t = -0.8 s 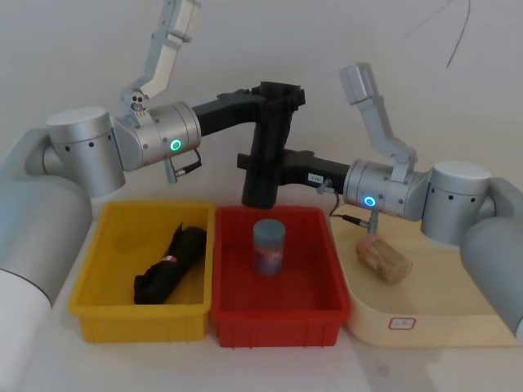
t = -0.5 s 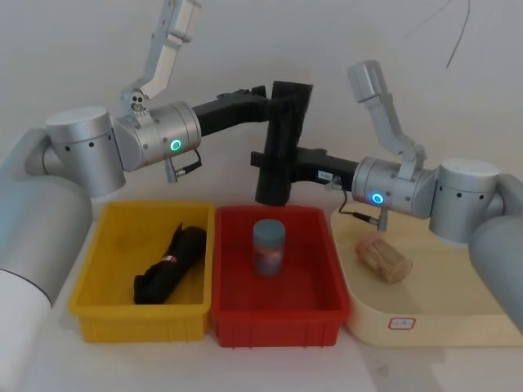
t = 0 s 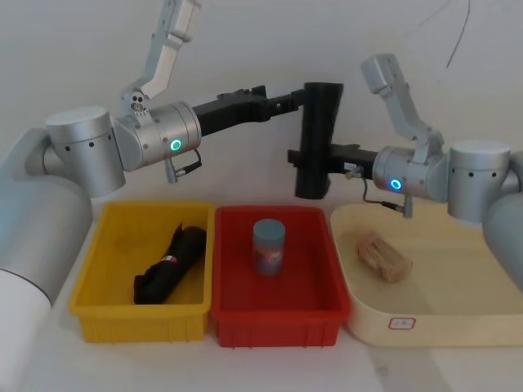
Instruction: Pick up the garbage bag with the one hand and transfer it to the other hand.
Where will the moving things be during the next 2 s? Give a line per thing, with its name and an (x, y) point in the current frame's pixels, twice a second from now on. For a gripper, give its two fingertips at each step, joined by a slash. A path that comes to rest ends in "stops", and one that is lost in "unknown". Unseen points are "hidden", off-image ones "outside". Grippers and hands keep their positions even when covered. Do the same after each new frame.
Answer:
black garbage bag roll: (318, 140) (364, 140) (405, 153) (418, 171) (411, 214)
robot's right gripper: (290, 154)/(311, 148) (341, 156)/(364, 149) (382, 164)/(407, 156) (393, 183)/(420, 175) (397, 194)/(423, 185)

